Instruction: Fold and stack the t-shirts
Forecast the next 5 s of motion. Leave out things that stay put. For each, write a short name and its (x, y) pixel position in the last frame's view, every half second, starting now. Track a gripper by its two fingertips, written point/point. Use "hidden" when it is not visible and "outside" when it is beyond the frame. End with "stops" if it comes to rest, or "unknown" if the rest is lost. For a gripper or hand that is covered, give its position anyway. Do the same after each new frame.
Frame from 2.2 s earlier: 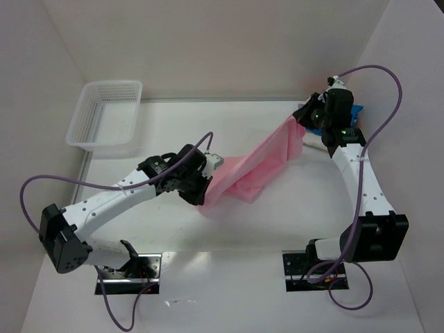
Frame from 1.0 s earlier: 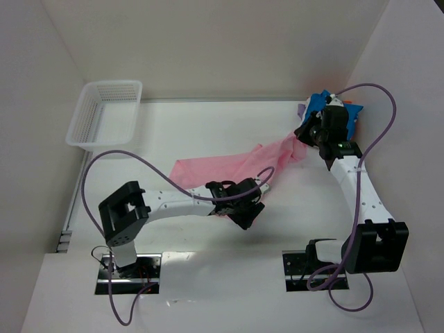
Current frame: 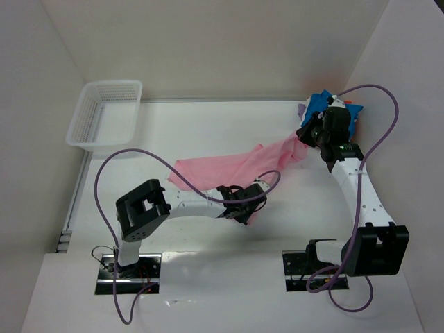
pink t-shirt: (239, 175) (239, 164) (239, 144) (233, 111) (230, 114) (230, 152) (232, 183) (233, 178) (230, 169) (224, 165) (216, 166)
robot's left gripper: (244, 217)/(244, 217) (242, 207)/(242, 207) (184, 116)/(184, 116) (144, 78)/(144, 78) (114, 77)/(114, 77) (117, 88)/(117, 88) (150, 122)/(150, 122) (154, 129)/(154, 129) (155, 114)/(155, 114) (143, 116)/(143, 116) (143, 117)/(143, 117)
robot's right gripper: (298, 131)/(298, 131) (298, 131)/(298, 131) (304, 91)/(304, 91) (314, 38)/(314, 38) (328, 65)/(328, 65) (319, 71)/(319, 71) (287, 116)/(287, 116) (271, 131)/(271, 131) (270, 99)/(270, 99) (269, 107)/(283, 111) (255, 95)/(268, 99)

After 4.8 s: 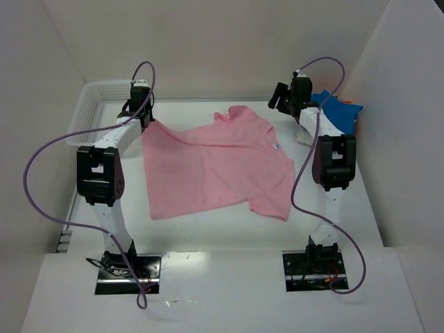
pink t-shirt: (216, 166) (216, 166) (216, 166) (216, 166) (216, 166) (217, 165) (217, 149) (216, 153) (216, 162) (216, 165) (216, 166)
robot's left gripper: (142, 117)/(142, 117) (143, 118)/(143, 118) (144, 119)/(144, 119) (144, 120)/(144, 120) (145, 121)/(145, 121) (141, 115)/(141, 115) (137, 113)/(137, 113) (138, 116)/(138, 116) (135, 127)/(135, 127) (137, 135)/(137, 135) (144, 143)/(144, 143)
robot's right gripper: (268, 103)/(281, 108) (232, 97)/(245, 100) (236, 116)/(250, 118) (238, 117)/(247, 119) (241, 120)/(241, 120) (250, 103)/(250, 103) (264, 74)/(264, 74) (265, 89)/(265, 89) (271, 112)/(271, 112) (270, 145)/(270, 145) (272, 156)/(272, 156)

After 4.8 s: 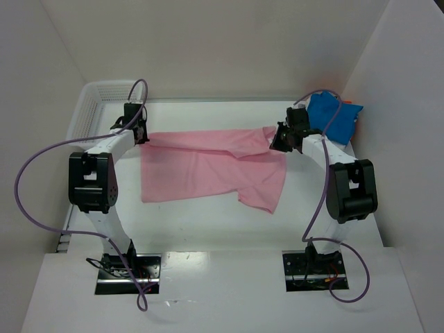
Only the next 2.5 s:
robot's left gripper: (140, 140)/(140, 140) (143, 144)/(143, 144) (141, 148)/(141, 148) (144, 149)/(144, 149) stops
robot's right gripper: (271, 147)/(271, 147) (272, 159)/(272, 159) (268, 156)/(278, 160) (262, 133)/(273, 137) (265, 139)/(267, 139) (278, 148)/(278, 148)

